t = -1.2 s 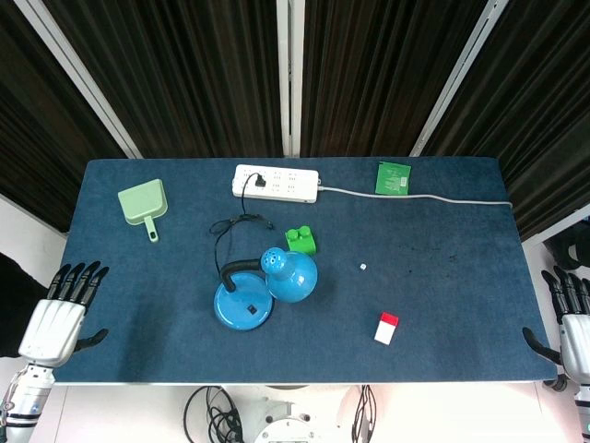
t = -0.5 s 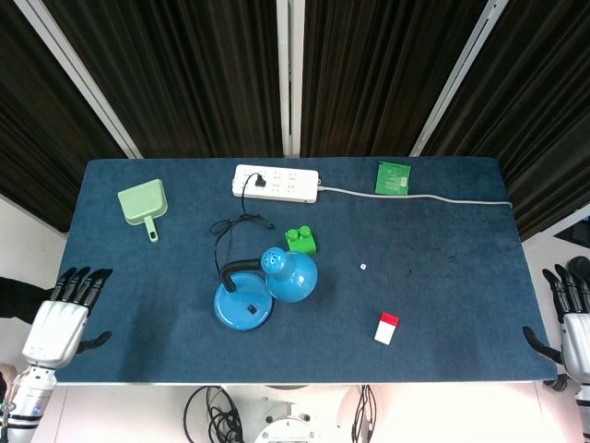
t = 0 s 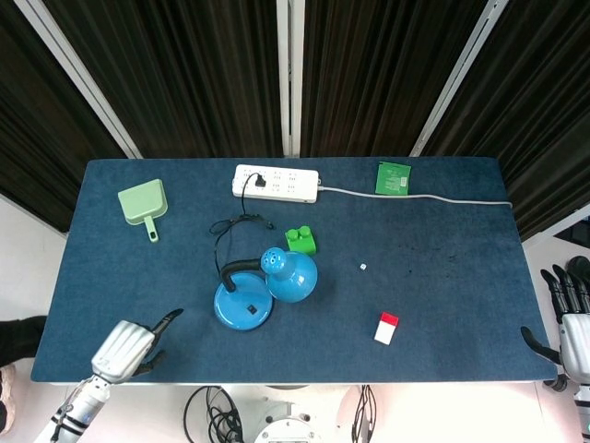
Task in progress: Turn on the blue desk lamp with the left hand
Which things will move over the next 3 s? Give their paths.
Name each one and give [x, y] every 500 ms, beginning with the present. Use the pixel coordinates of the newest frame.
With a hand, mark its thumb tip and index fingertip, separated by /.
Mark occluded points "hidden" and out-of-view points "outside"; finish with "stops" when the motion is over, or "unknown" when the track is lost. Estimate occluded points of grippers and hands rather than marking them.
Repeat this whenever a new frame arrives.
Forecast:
left robot hand: [163, 352]/[182, 310] [200, 348]/[224, 311] [219, 343]/[247, 309] [225, 343]/[253, 309] [226, 344]/[253, 309] [224, 341]/[251, 306] [144, 321]/[146, 304]

